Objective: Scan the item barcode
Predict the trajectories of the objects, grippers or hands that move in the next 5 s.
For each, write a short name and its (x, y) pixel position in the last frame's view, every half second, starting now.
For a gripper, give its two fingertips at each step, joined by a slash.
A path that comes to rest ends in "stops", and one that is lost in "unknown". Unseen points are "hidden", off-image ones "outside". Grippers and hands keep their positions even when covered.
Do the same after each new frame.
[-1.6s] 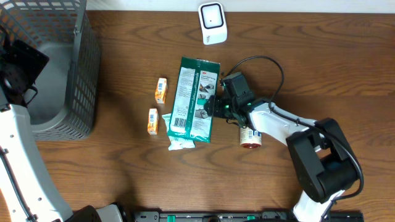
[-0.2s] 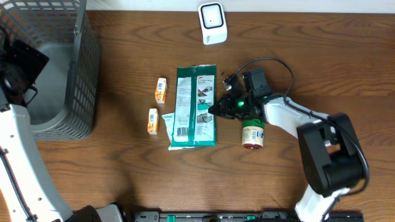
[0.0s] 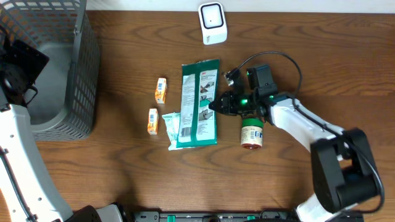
green 3M packet: (199, 104) (202, 106) (208, 107) (225, 105) (237, 109) (233, 111) (223, 111) stops
robot's right gripper: (210, 106)/(210, 106) (213, 110)/(213, 110) (221, 112)/(221, 112) (238, 104)/(238, 104) (249, 112)/(249, 112) (249, 111)/(261, 114) (248, 106)/(264, 110) (247, 105)/(265, 112) (248, 106)/(265, 113) (254, 108)/(279, 121) (243, 114)/(265, 131)

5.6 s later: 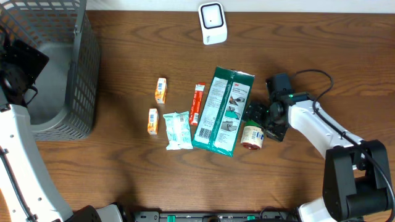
small jar with green lid: (253, 134) (251, 134) (249, 133) (251, 133) (250, 133) (251, 133) (251, 134) (251, 130) (257, 132) (262, 134) (262, 134)
robot's right gripper: (242, 119)/(265, 134) (240, 119)/(263, 130) (235, 120)/(259, 127) (236, 120)/(260, 127) (236, 121)/(259, 123) (236, 120)/(258, 120) (239, 121)/(255, 120) (241, 117)/(258, 116) (251, 119)/(270, 117) (248, 124)/(277, 119) (249, 132)/(276, 127)

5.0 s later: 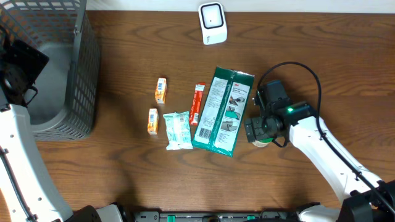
small jar with green lid: (262, 134) (262, 134) (262, 134) (262, 134) (262, 134) (263, 134) (263, 134) (264, 134) (267, 126) (261, 95) (245, 52)
robot's right gripper: (249, 132)/(276, 127) (249, 139)/(274, 134) (249, 140)/(274, 135) (250, 135)/(273, 130) (250, 134)/(270, 131) (249, 133)/(269, 129) (252, 137)/(272, 133) (251, 132)/(272, 128) (255, 133)/(272, 129) (246, 84)/(264, 82) (241, 40)/(259, 39)

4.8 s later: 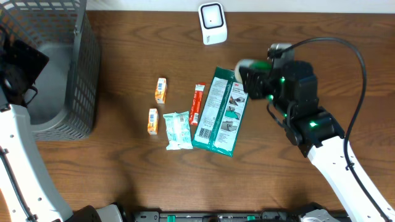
small jar with green lid: (253, 71) (236, 31) (218, 4) (216, 1) (215, 5) (226, 4) (293, 49) (334, 92) (351, 112) (354, 112) (354, 112)
robot's right gripper: (242, 67)/(260, 67) (229, 16)/(245, 14) (209, 1)/(224, 1) outside outside/(222, 3) outside/(235, 3) (289, 44)/(308, 49) (329, 84)/(346, 92) (345, 98)/(369, 116) (347, 78)/(372, 98) (263, 72)/(278, 78)

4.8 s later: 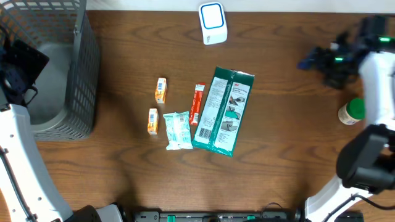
grey plastic basket: (48, 68) (48, 68) (48, 68) (48, 68) (48, 68) (48, 68) (48, 68) (49, 68) (57, 74) (65, 79) (67, 80)
robot's left gripper: (13, 87)/(33, 57) (13, 87)/(33, 57) (13, 87)/(33, 57) (13, 87)/(33, 57) (13, 87)/(33, 57) (13, 87)/(33, 57) (13, 87)/(33, 57) (13, 87)/(33, 57) (63, 86)/(83, 60) (129, 78)/(159, 63) (124, 43)/(125, 42)
robot's right gripper: (294, 66)/(316, 80) (218, 98)/(225, 97) (201, 108)/(207, 106) (202, 105)/(208, 103) (201, 104)/(208, 102) (202, 105)/(208, 103) (204, 106)/(210, 104) (213, 96)/(214, 96) (214, 111)/(215, 111) (222, 115)/(223, 115) (222, 114)/(223, 114)

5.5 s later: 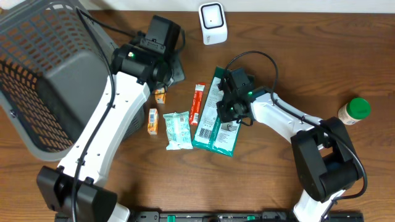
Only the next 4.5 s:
grey plastic basket: (67, 80) (56, 87) (51, 94) (51, 93) (51, 93) (50, 91) (49, 84) (47, 76) (46, 72) (46, 72)
robot's left gripper: (167, 75)/(168, 75) (113, 99)/(114, 99) (54, 112)/(56, 111) (21, 142)/(21, 140) (28, 196)/(29, 171) (34, 184)/(35, 161) (19, 162)/(20, 148) (15, 155)/(18, 141) (4, 150)/(12, 122) outside
robot's right gripper: (222, 114)/(223, 114) (222, 114)/(223, 114) (222, 114)/(223, 114) (222, 113)/(223, 113) (222, 113)/(223, 113) (222, 113)/(223, 113) (221, 113)/(223, 113) (221, 113)/(223, 113) (219, 114)/(225, 113) (212, 113)/(227, 111)

